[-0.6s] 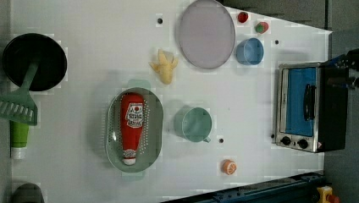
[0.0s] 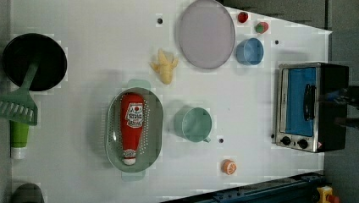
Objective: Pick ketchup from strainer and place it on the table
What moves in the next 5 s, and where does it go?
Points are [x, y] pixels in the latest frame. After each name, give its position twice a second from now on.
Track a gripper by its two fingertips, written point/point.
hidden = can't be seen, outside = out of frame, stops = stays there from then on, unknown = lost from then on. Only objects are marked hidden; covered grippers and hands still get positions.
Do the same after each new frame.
red ketchup bottle: [132, 127] [132, 127] [132, 127] [132, 127] [132, 127] [132, 126] [148, 121] [170, 116] [206, 98] [258, 79] [263, 93]
black robot gripper: [317, 98]/[335, 122] [235, 113]/[245, 125] [164, 124]/[169, 127] [135, 123]/[140, 127] [124, 128]/[131, 130] [122, 126]/[129, 127] [138, 120]/[145, 121] [159, 113]/[166, 115] [197, 94]/[206, 98] [255, 73]/[266, 86] [261, 87]/[271, 100]

